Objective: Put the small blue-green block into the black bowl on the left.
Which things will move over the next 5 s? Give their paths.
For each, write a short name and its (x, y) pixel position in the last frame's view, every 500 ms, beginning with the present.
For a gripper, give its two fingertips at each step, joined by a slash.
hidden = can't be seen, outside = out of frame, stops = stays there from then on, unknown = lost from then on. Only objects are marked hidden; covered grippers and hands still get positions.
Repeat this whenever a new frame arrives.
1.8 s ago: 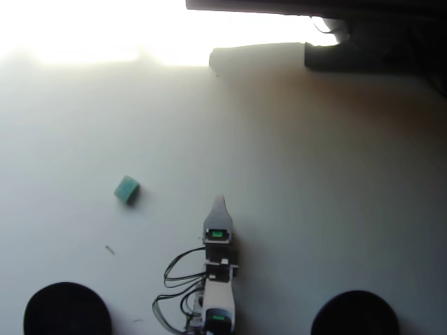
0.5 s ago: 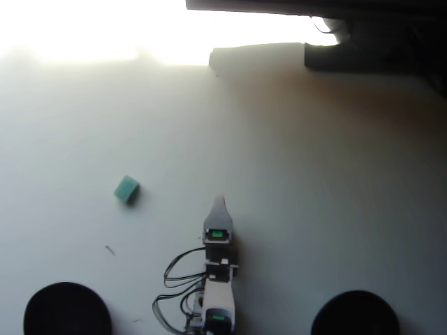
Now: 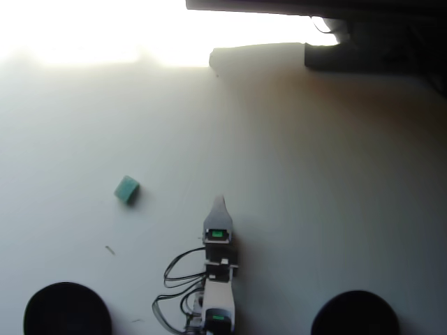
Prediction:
small blue-green block: (127, 189) (127, 189) (127, 189) (127, 189) (127, 189) (127, 189) (127, 189) (127, 189) (128, 188) (95, 219) (54, 258)
gripper: (220, 189)/(218, 210) (216, 188)/(215, 210) (156, 194)/(169, 213) (141, 206)/(161, 223) (131, 203)/(152, 219) (124, 193)/(145, 210) (117, 189)/(138, 204) (123, 186)/(137, 198) (132, 190)/(138, 195) (103, 196)/(110, 200) (63, 253)/(71, 254)

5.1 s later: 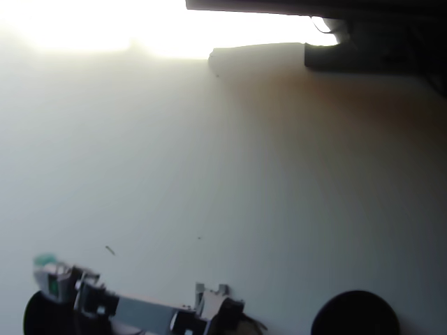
small blue-green block: (46, 266) (56, 302) hidden (60, 332) stops
gripper: (52, 269)/(60, 269) (54, 323)/(63, 321) (66, 332)/(88, 323) (68, 275)/(94, 278) (136, 204)/(151, 223) (185, 192)/(190, 213) (222, 190)/(220, 210) (215, 189)/(214, 210) stops

